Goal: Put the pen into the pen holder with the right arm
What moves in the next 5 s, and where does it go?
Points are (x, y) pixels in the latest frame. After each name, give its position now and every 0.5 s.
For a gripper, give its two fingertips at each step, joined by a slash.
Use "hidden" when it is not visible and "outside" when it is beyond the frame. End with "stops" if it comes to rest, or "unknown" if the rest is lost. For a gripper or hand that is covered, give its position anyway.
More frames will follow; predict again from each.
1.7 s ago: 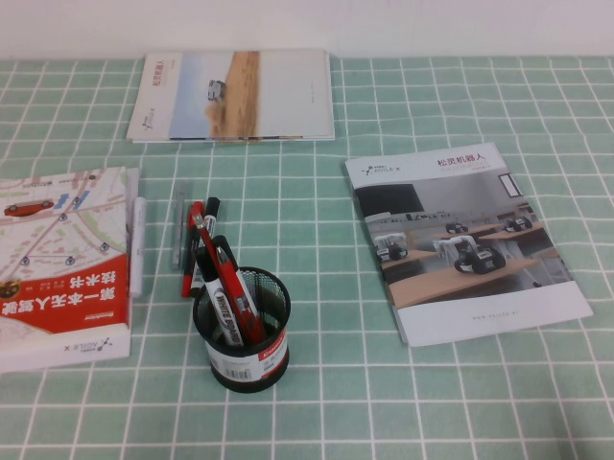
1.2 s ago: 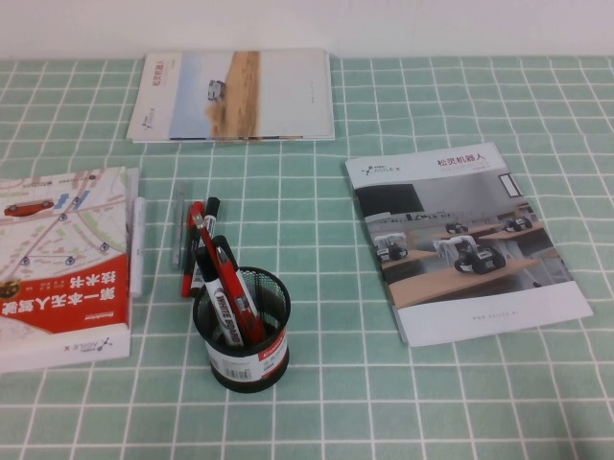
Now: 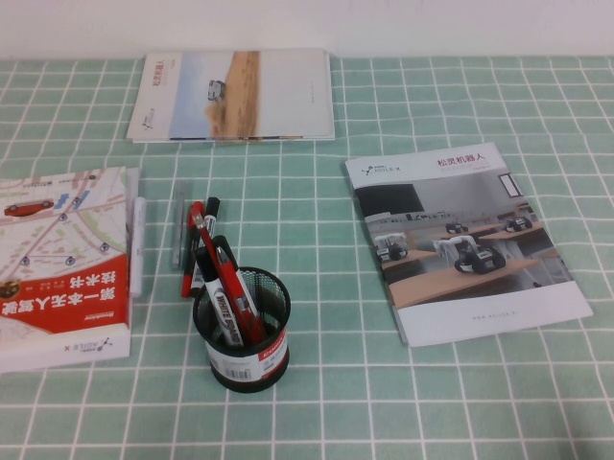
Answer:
robot's right gripper: outside outside outside outside outside outside outside (503, 280)/(503, 280) (337, 214)/(337, 214) (245, 202)/(268, 199) (206, 225)/(230, 222)

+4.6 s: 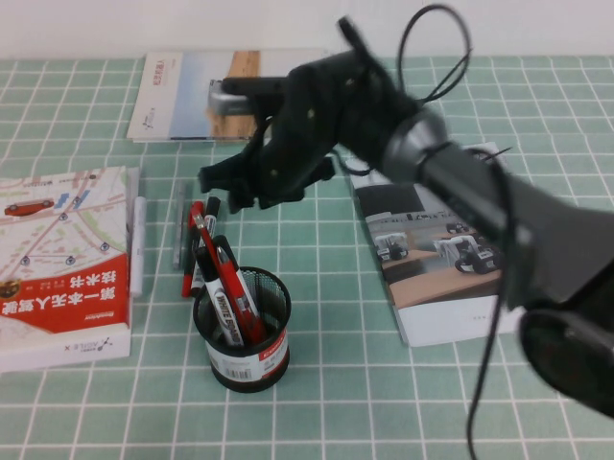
white marker with black cap: (204, 247) (204, 247) hidden hidden (272, 228) (267, 184) (333, 182) (299, 191) (243, 228) (233, 275) (227, 295)
robot's right gripper: (232, 205)/(257, 203) (204, 227)/(228, 224) (204, 238)/(228, 231) (231, 247)/(241, 244) (258, 239)/(268, 235) (254, 176)/(264, 172) (316, 177)/(328, 172) (287, 182)/(299, 176) (231, 221)/(242, 211) (223, 264)/(232, 255) (222, 281)/(244, 261)

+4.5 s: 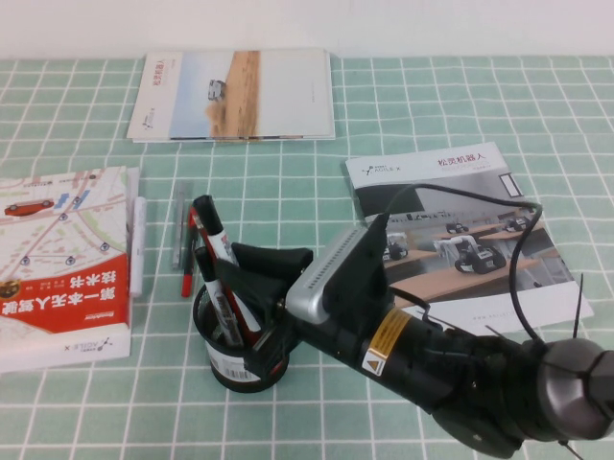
white marker with black cap: (233, 275) (227, 295) (221, 314) (218, 326) stops
robot's right gripper: (223, 264)/(232, 255) (222, 281)/(244, 261) (303, 278)/(304, 277) (441, 341)/(441, 341) (497, 380)/(497, 380) outside outside outside outside stops

